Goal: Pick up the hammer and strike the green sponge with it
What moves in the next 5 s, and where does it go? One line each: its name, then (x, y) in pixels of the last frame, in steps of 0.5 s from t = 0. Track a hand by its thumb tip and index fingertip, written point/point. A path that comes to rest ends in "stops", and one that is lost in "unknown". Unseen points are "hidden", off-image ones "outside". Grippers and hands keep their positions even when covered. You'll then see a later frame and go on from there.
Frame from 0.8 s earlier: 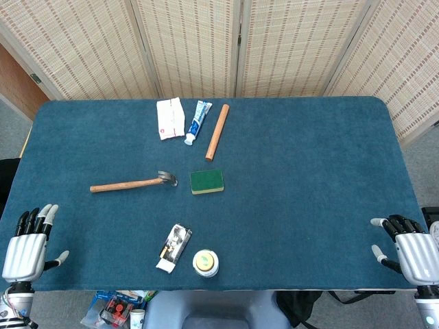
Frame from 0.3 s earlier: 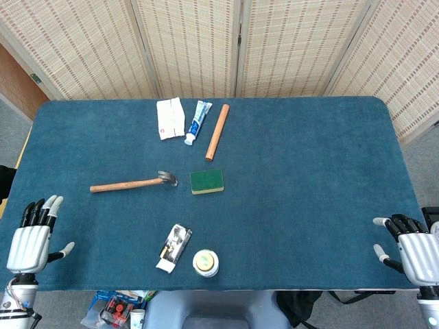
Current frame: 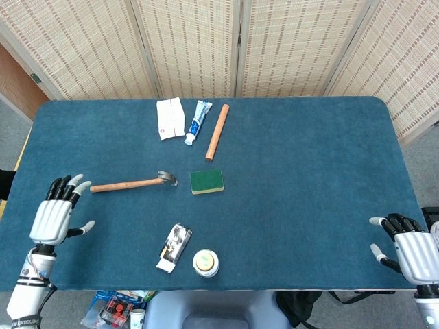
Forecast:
wooden-handled claw hammer: (134, 183) (134, 183) (134, 183) (134, 183) (134, 183) (134, 183) (134, 183) (136, 182) (140, 180) (150, 175) (152, 170)
left robot hand: (93, 222)/(90, 182) (120, 208)/(121, 172) (139, 197)/(143, 167) (146, 194)/(148, 172) (150, 192)/(151, 173) (150, 190)/(153, 174) (150, 188)/(154, 175) (155, 185)/(158, 174) (161, 182)/(164, 172) (172, 177)/(175, 166) (174, 172)/(178, 162)
right robot hand: (372, 245)/(370, 220) (377, 247)/(375, 221) (381, 247)/(380, 222) (384, 248)/(383, 222) (385, 247)/(385, 223) stops

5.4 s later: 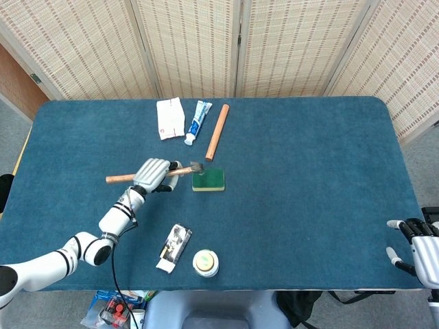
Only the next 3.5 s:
wooden-handled claw hammer: (155, 174) (165, 181) (158, 179) (144, 177) (131, 179) (129, 189) (134, 196) (134, 196)
left robot hand: (177, 176)/(181, 167) (186, 184)/(189, 175) (179, 183)/(183, 173) (166, 178)/(170, 168) (154, 180)/(157, 170) (145, 190)/(148, 168) (120, 201)/(117, 161) (89, 210)/(75, 168)

